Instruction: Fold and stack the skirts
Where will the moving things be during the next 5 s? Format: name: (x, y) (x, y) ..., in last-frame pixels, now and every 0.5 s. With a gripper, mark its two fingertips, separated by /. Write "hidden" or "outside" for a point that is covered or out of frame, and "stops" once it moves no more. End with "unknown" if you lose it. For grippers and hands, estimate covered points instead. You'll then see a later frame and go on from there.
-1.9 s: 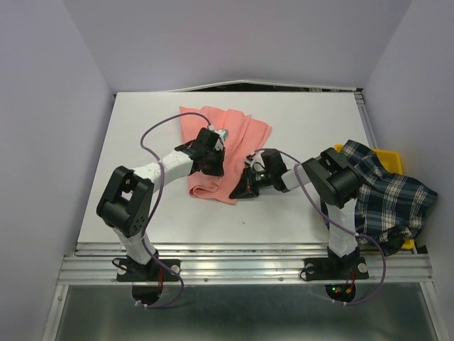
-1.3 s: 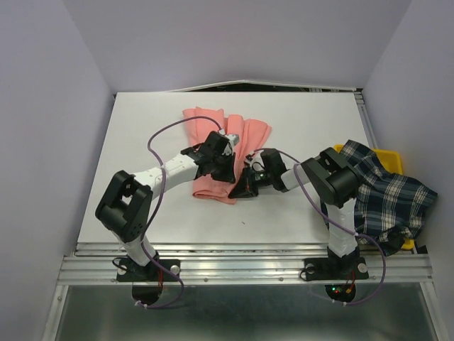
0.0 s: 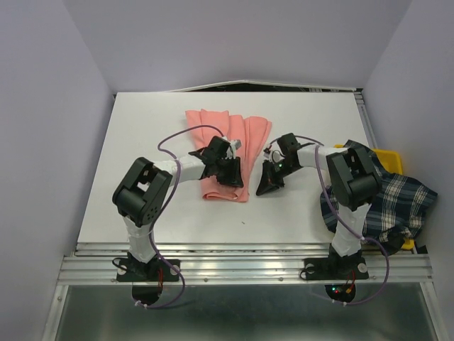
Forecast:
robot's left gripper: (238, 185)/(243, 185) (230, 169)/(237, 171) (224, 185)/(224, 185) (225, 186)/(225, 186) (226, 186)/(226, 186) (226, 185)/(226, 185) (226, 185)/(226, 185) (227, 184)/(227, 184) (228, 182)/(228, 182) (216, 175)/(228, 181) (195, 135)/(206, 139)
robot's right gripper: (255, 194)/(255, 194) (241, 200)/(241, 200) (241, 198)/(242, 198) (248, 113)/(254, 116) (239, 128)/(248, 132) (235, 124)/(244, 128) (236, 125)/(236, 125) (247, 112)/(247, 112) (259, 129)/(259, 129) (256, 130)/(264, 132) (250, 109)/(264, 111)

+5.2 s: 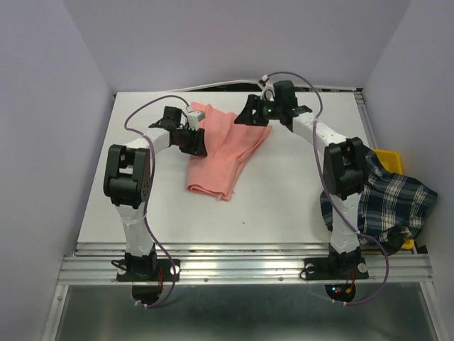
pink skirt: (223, 148) (223, 147) (224, 146) (226, 146) (225, 144) (225, 143) (225, 141) (226, 141) (223, 149) (225, 171) (224, 181)
robot's left gripper: (201, 153)/(208, 155) (200, 159)/(210, 164) (198, 167)/(206, 185) (201, 163)/(208, 183) (205, 165)/(210, 185) (210, 172)/(212, 195) (215, 171)/(216, 190) (215, 179)/(215, 182) (212, 188)/(212, 188) (213, 208)/(213, 208) (218, 208)/(218, 208)
robot's right gripper: (235, 122)/(244, 124) (235, 151)/(242, 151) (241, 152)/(254, 155) (232, 186)/(242, 194) (233, 190)/(234, 191) (230, 186)/(230, 186) (232, 182)/(232, 182) (233, 177)/(233, 177) (255, 147)/(258, 152) (240, 114)/(248, 112) (223, 158)/(226, 155)

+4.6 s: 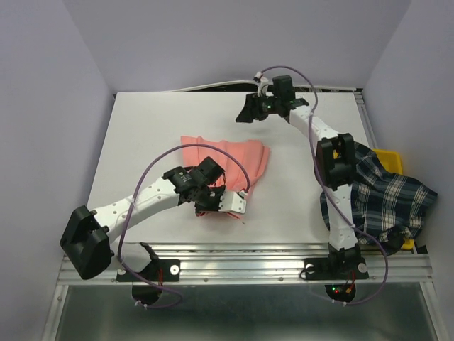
pink skirt: (225, 173) (224, 182) (224, 191) (223, 199) (223, 197) (223, 196) (223, 194) (222, 189) (226, 173) (230, 168) (247, 151)
robot's left gripper: (214, 209)/(214, 209) (219, 205)/(219, 205) (223, 189)/(223, 189) (221, 181)/(221, 181) (218, 171)/(217, 180) (206, 147)/(211, 160) (220, 179)/(222, 182) (213, 173)/(216, 173) (185, 121)/(202, 132) (162, 112)/(185, 119) (162, 124)/(186, 132)
robot's right gripper: (236, 120)/(244, 117) (223, 160)/(225, 158) (218, 185)/(219, 184) (217, 189)/(218, 187) (214, 178)/(220, 172) (241, 136)/(249, 133) (229, 182)/(230, 180) (237, 180)/(240, 180) (234, 155)/(249, 150) (221, 190)/(237, 180) (246, 163)/(264, 159)

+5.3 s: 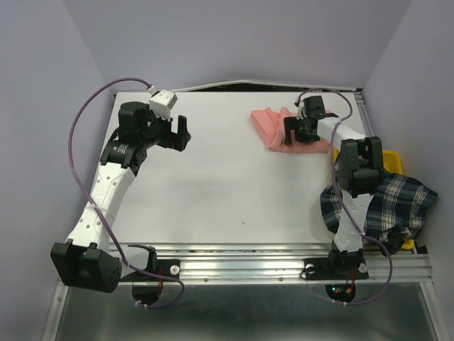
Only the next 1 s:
pink skirt: (294, 130) (321, 123) (323, 123)
robot's right gripper: (287, 144)/(306, 142) (317, 136)/(335, 134) (323, 115)/(343, 112)

